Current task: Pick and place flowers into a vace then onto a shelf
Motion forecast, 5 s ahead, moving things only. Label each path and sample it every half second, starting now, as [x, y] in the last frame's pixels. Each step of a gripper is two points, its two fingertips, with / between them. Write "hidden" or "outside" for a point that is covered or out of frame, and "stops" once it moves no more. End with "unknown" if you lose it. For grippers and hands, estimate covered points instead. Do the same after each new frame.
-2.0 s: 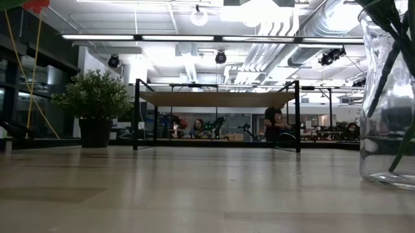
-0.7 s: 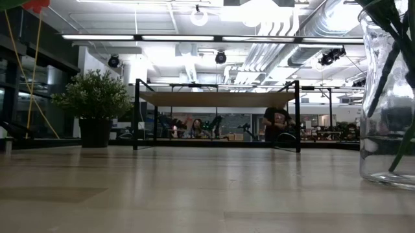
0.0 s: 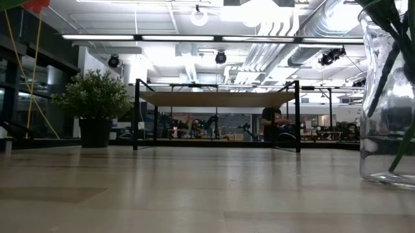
clear glass vase with flowers: [399, 91] [394, 92] [393, 92] [386, 93] [386, 93] [386, 93] [379, 94] [364, 96] [360, 96] [356, 96] [351, 89]
right gripper: outside [414, 44]/[386, 81] [414, 51]/[384, 91] [407, 47]/[371, 93] [409, 27]/[368, 78] [405, 28]/[368, 78] [382, 34]/[356, 79] [352, 43]/[342, 78] [348, 47]/[340, 77] [343, 53]/[336, 75] [340, 49]/[334, 69]

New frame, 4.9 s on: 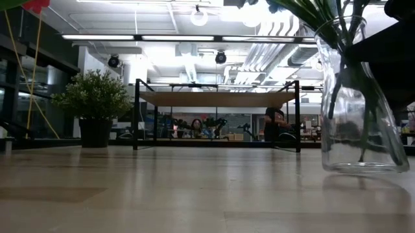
clear glass vase with flowers: [354, 95] [339, 63] [324, 31] [305, 17] [288, 5] [271, 11] [255, 30] [252, 47] [261, 45] [265, 49] [259, 54]
right gripper: [342, 53]/[335, 75] [331, 33]/[329, 46] [321, 12]/[323, 17] [302, 3]/[305, 9] outside [266, 5]/[269, 9] [249, 26]/[254, 29] [245, 44]/[250, 45] [255, 43]/[259, 46] [259, 45]/[263, 48] [253, 52]/[257, 54]

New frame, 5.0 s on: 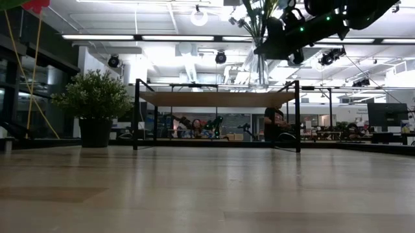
clear glass vase with flowers: [259, 54] [259, 59] [259, 63] stops
right gripper: [253, 52]/[257, 54] [253, 57]/[257, 58] [252, 62]/[257, 63] [253, 64]/[258, 65] [253, 66]/[258, 67] [254, 67]/[259, 68] [254, 67]/[259, 68] [253, 67]/[259, 68] [253, 65]/[259, 67] [254, 62]/[261, 65] [255, 58]/[263, 64]

